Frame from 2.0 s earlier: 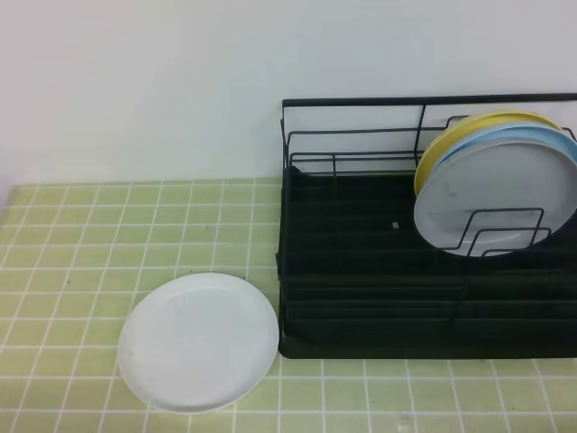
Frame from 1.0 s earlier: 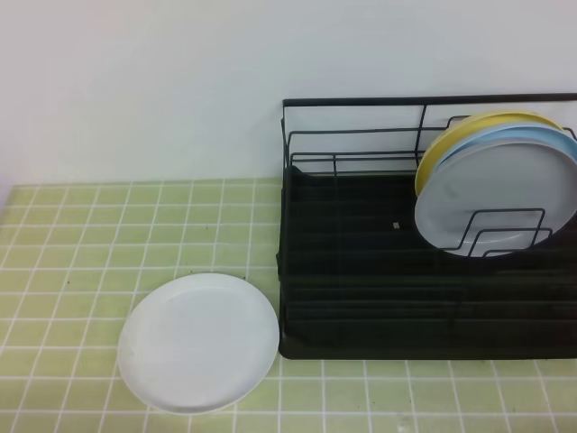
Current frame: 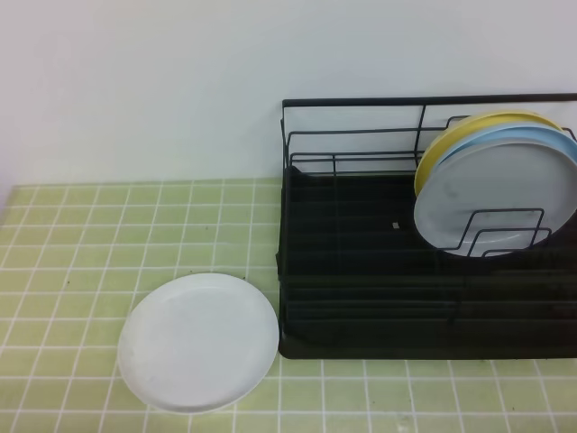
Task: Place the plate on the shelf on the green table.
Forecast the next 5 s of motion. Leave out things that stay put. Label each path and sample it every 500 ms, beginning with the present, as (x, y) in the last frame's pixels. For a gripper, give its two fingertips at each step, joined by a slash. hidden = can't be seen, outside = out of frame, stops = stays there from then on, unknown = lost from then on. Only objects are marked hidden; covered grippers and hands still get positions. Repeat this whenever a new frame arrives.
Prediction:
left gripper: outside (12, 413)/(7, 407) (25, 415)/(19, 407) (47, 417)/(39, 408) (44, 395)/(35, 384) (67, 367)/(65, 338) (91, 312)/(91, 282) (99, 296)/(88, 266) (115, 314)/(106, 281) (132, 324)/(128, 292) (145, 331)/(142, 299)

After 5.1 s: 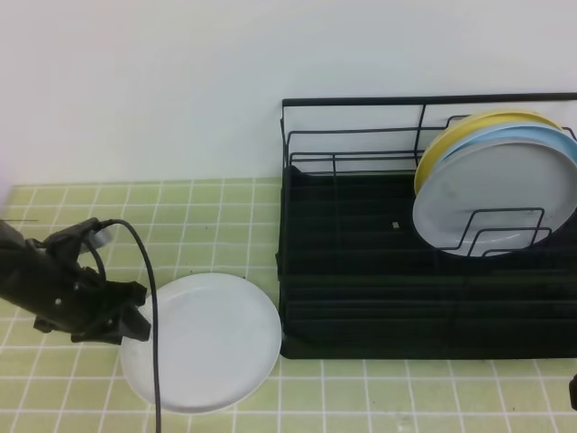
white plate: (201, 343) (188, 298) (175, 253) (202, 215) (324, 262) (388, 319) (420, 323) (466, 307) (512, 292) (535, 249) (542, 187)
left gripper: (148, 332)/(144, 300) (127, 284)/(125, 255) (106, 236)/(106, 210) (123, 191)/(122, 176) (242, 214)/(237, 209) (312, 259)/(304, 252) (332, 262)/(323, 254) (355, 246)/(347, 238) (378, 229)/(371, 221) (355, 224)/(351, 216) (302, 227)/(301, 217)
right gripper: (570, 385)/(572, 403) (569, 388)/(572, 407) (568, 391)/(571, 410) (562, 365)/(565, 384) (535, 322)/(538, 348) (521, 315)/(524, 346) outside outside outside outside outside

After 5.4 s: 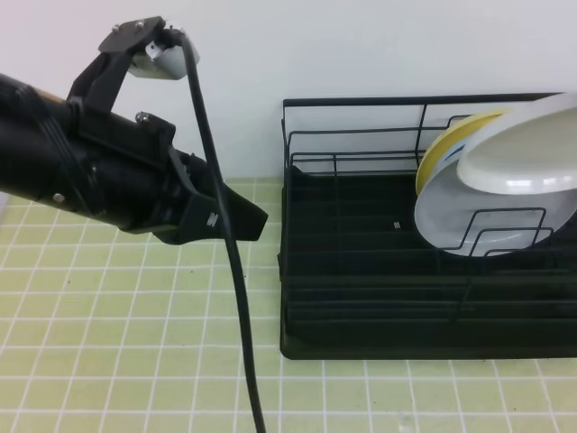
white plate: (548, 142) (533, 168) (518, 198) (511, 216) stops
left gripper: (262, 229)/(265, 218) (260, 230)/(262, 219) (257, 231)/(260, 219) (252, 226)/(255, 214) (241, 209)/(244, 196) (218, 199)/(221, 185) (198, 315)/(199, 301) (202, 314)/(202, 298) (179, 308)/(179, 293) (84, 344)/(81, 331) outside

